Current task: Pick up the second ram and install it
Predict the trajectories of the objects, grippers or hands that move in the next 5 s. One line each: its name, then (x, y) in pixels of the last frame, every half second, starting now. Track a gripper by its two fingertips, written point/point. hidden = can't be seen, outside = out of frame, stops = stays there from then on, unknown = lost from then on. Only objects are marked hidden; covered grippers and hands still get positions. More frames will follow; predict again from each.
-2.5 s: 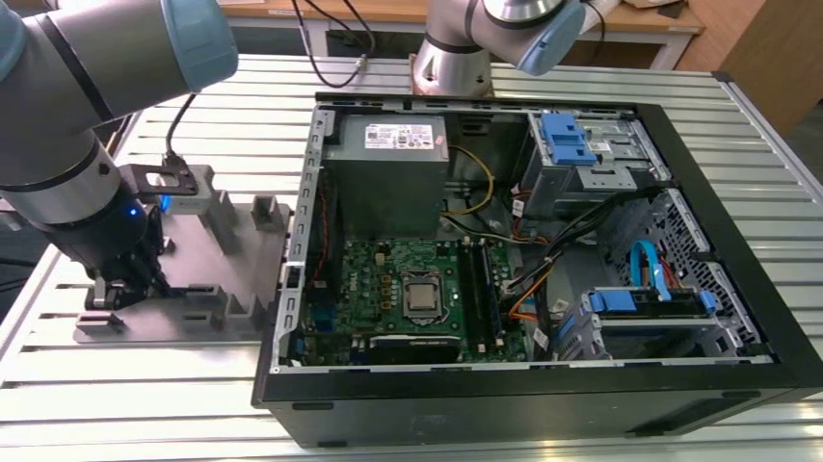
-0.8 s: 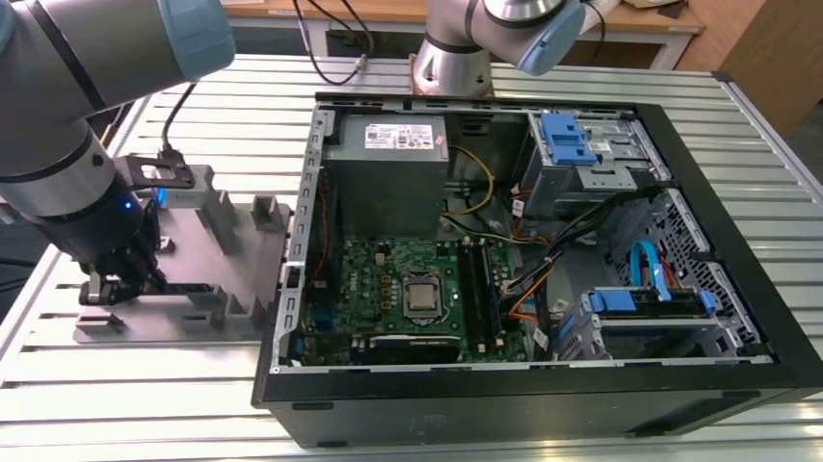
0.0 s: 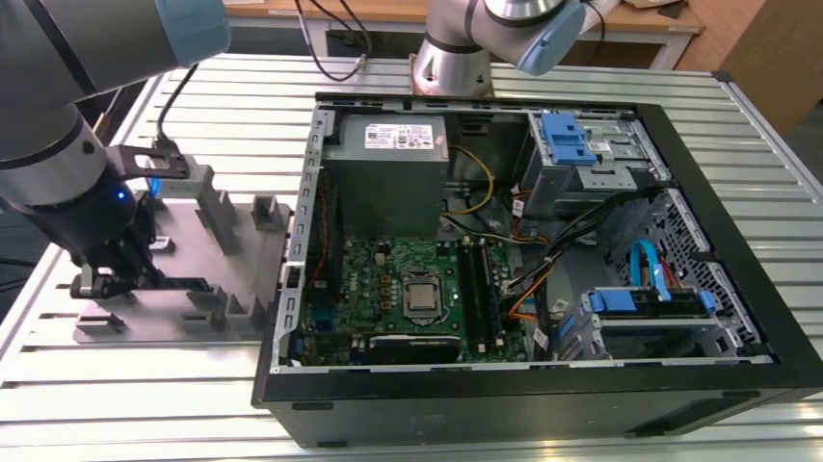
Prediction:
RAM stick: (143, 285) (140, 282) (138, 280) (136, 276) (134, 272) (131, 269) (129, 267) (128, 264) (126, 262) stops
gripper: (149, 284)/(149, 284) (148, 281)/(147, 282) (146, 279)/(145, 279) (143, 276)/(143, 276) (140, 272)/(140, 273) (137, 269)/(137, 269) (134, 266)/(134, 266) (133, 264)/(132, 264) stops

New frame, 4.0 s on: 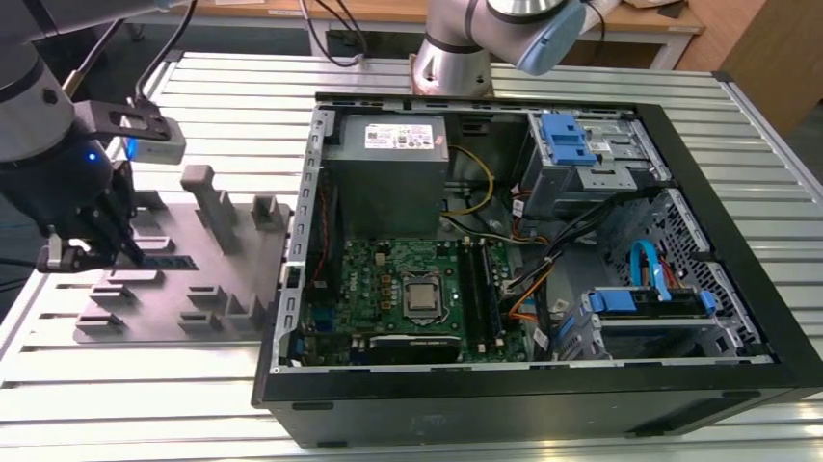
RAM stick: (126, 262) (125, 260) (123, 259) (122, 258) (120, 256) (118, 253) (116, 250) (114, 247) (111, 244) (108, 241) (105, 237)
gripper: (132, 263)/(132, 263) (131, 262)/(131, 262) (129, 260)/(129, 261) (128, 259)/(128, 259) (126, 256)/(126, 257) (124, 253)/(123, 254) (121, 250)/(121, 251) (118, 247)/(118, 248) (116, 244)/(116, 245) (113, 241)/(113, 241) (110, 237)/(110, 238)

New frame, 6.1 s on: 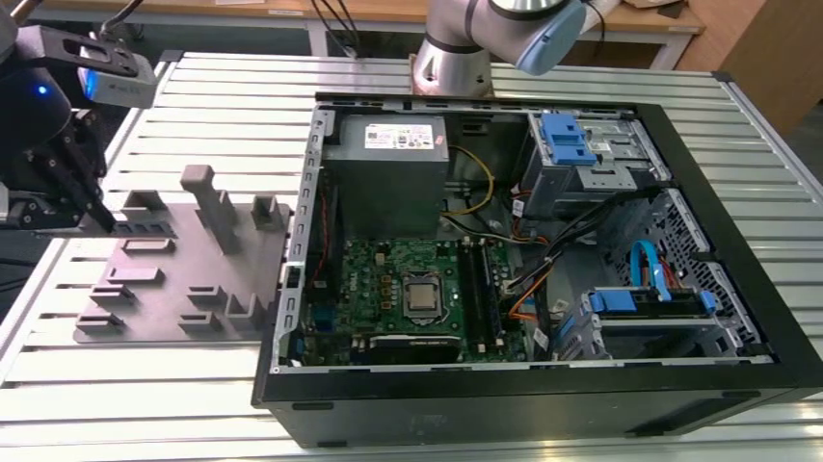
RAM stick: (99, 230) (92, 221) (85, 213) (77, 205) (66, 193) (60, 187) (65, 187) (86, 187) (110, 189) (138, 192) (165, 194)
gripper: (103, 229)/(103, 230) (99, 224)/(99, 225) (92, 216)/(92, 217) (82, 204)/(82, 205) (70, 190)/(70, 191) (68, 187)/(67, 188) (72, 187)/(72, 188) (93, 188)/(93, 188) (121, 188)/(121, 189) (149, 189)/(149, 189) (176, 191)/(176, 192)

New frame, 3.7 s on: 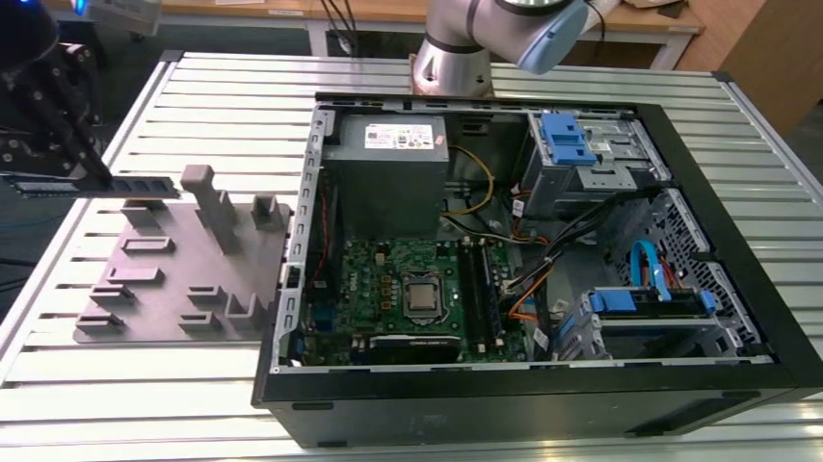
RAM stick: (94, 187) (121, 190) (149, 193) (176, 195) (204, 198) (226, 199) (245, 199) (263, 200) (282, 200) (298, 200) (310, 200)
gripper: (105, 188)/(104, 188) (132, 188)/(132, 189) (160, 189)/(160, 189) (187, 194)/(187, 194) (216, 199)/(215, 200) (241, 200)/(241, 200) (261, 201)/(261, 201) (279, 201)/(279, 201) (294, 201)/(294, 202) (307, 202)/(307, 202) (318, 202)/(318, 202)

